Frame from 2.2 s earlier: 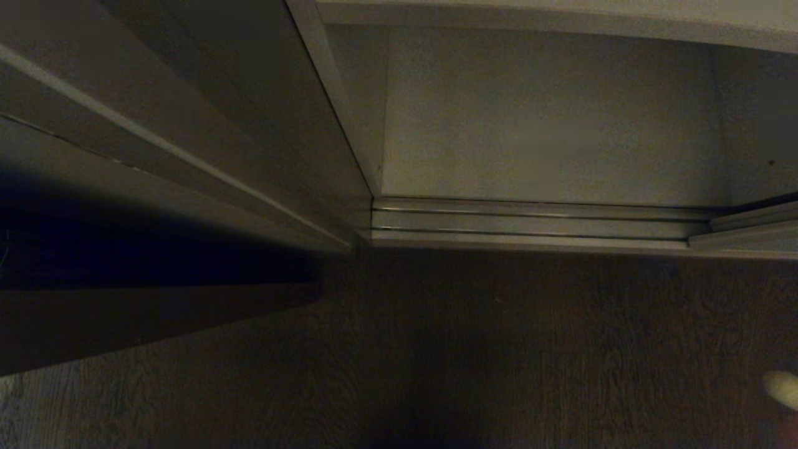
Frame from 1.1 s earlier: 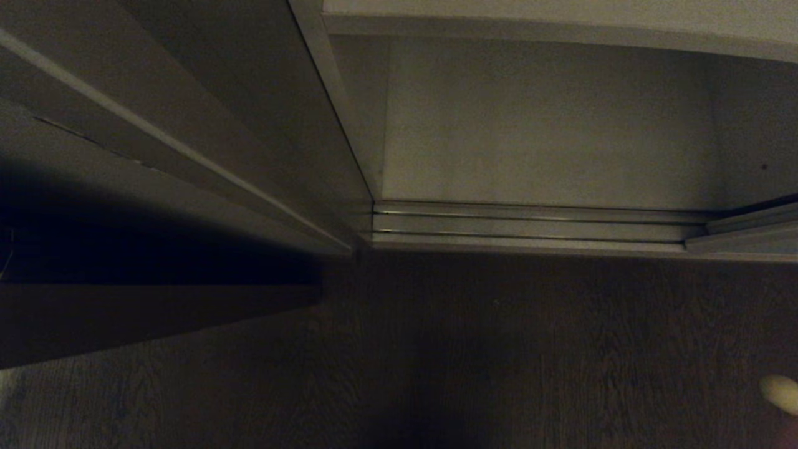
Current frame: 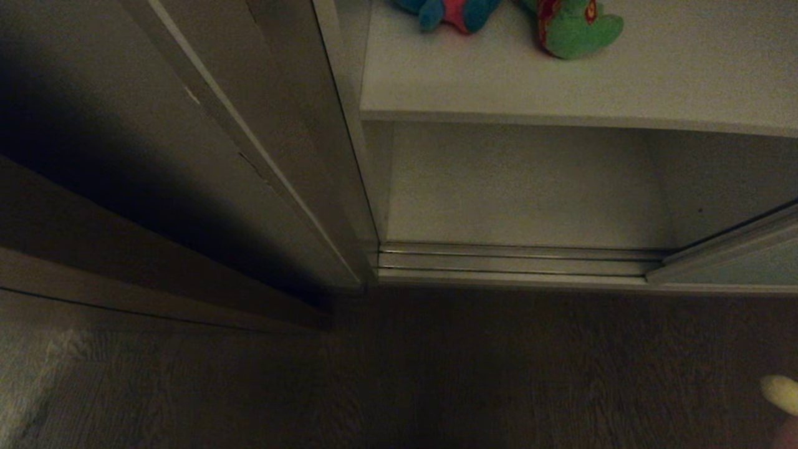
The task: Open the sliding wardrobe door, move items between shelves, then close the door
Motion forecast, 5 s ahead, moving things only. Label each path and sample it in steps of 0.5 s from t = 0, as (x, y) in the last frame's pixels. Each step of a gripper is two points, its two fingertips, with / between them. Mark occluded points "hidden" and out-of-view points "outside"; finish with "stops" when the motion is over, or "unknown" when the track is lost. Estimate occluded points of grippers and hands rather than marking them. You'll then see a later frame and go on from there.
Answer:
yellow and pink plush cat: (788, 409) (788, 409) (788, 409) (785, 414) hidden (775, 150) (697, 97) (664, 102) (649, 109) (636, 114) (633, 120)
pale green sliding wardrobe door: (743, 259) (738, 268) (736, 275) stops
right gripper: outside outside outside outside outside outside (730, 87)/(746, 67) (676, 93)/(696, 80) (649, 100)/(673, 90) (635, 100)/(663, 92) (638, 110)/(673, 94)

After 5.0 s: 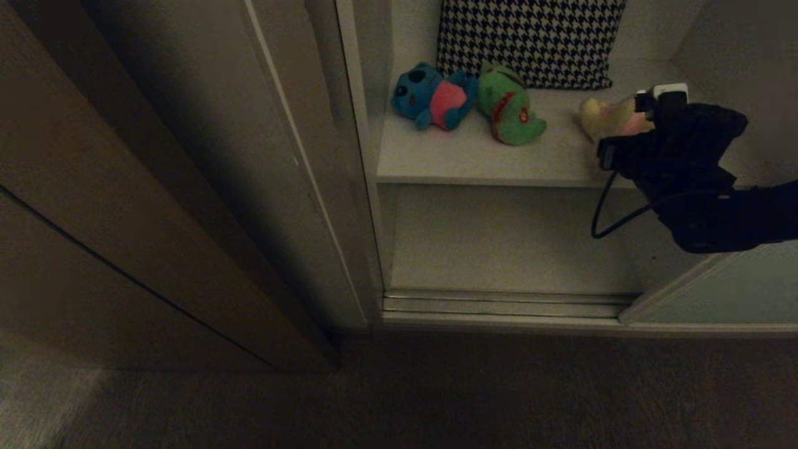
yellow and pink plush cat: (633, 120) (633, 120) (633, 120) (633, 120) (633, 120) (633, 120) (633, 120) (622, 120) (586, 122) (551, 124) (508, 125)
pale green sliding wardrobe door: (734, 277) (734, 277) (734, 277) (734, 277) (734, 277) (734, 277) (734, 277) (732, 274) (724, 266) (717, 257) (705, 235)
right gripper: (638, 110)/(673, 94) (712, 90)/(741, 40) outside outside outside outside outside outside outside outside outside

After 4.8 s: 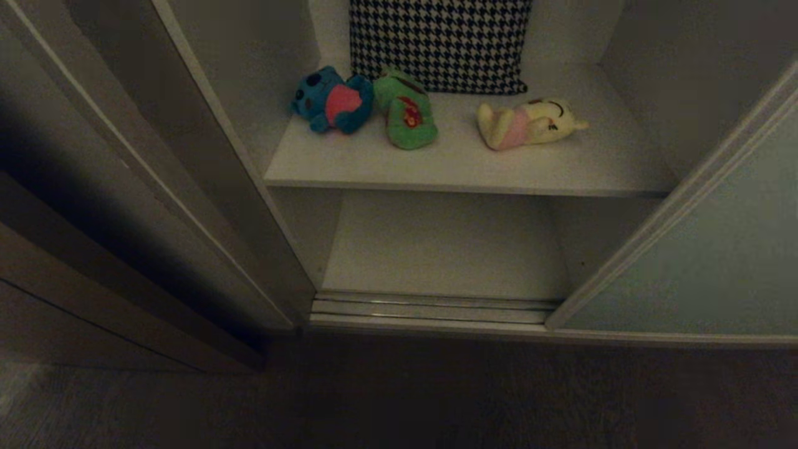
yellow and pink plush cat: (529, 125) (481, 125) stops
pale green sliding wardrobe door: (711, 248) (697, 217) (699, 221) stops

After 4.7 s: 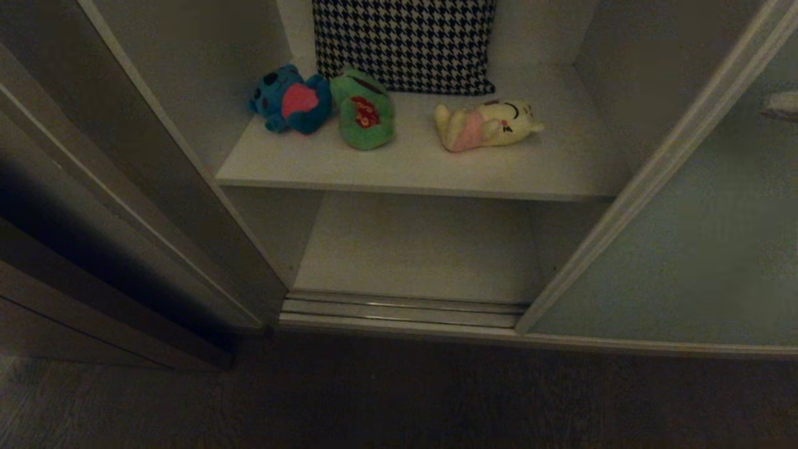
pale green sliding wardrobe door: (700, 223) (700, 223) (696, 219) (687, 208) (670, 197) (663, 194) (661, 193) (661, 193) (656, 191) (635, 180) (606, 171)
right gripper: (762, 111)/(766, 100) (742, 107)/(747, 97) (718, 105)/(723, 96) (681, 106)/(686, 95) (592, 114)/(596, 100) (674, 113)/(679, 96) (694, 21)/(703, 6) (643, 46)/(649, 34) (622, 47)/(627, 35) (541, 41)/(545, 28) (545, 46)/(548, 31)

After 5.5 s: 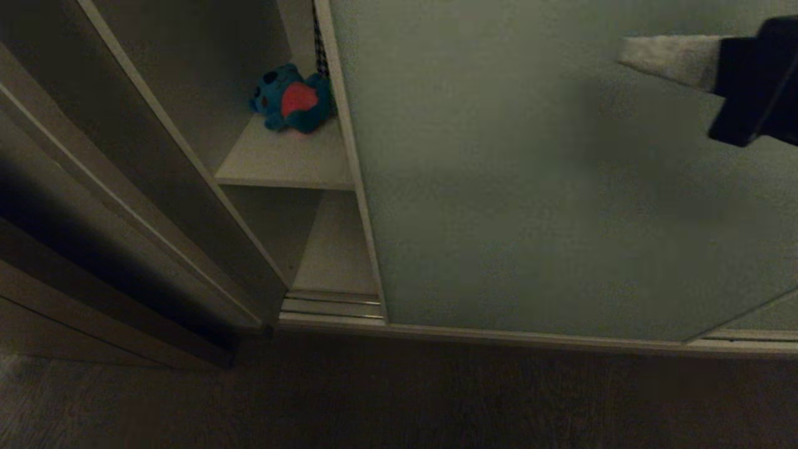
pale green sliding wardrobe door: (572, 163) (540, 158) (521, 153) (510, 151) (505, 150) (505, 150) (503, 149) (493, 148) (464, 144) (438, 141) (444, 142)

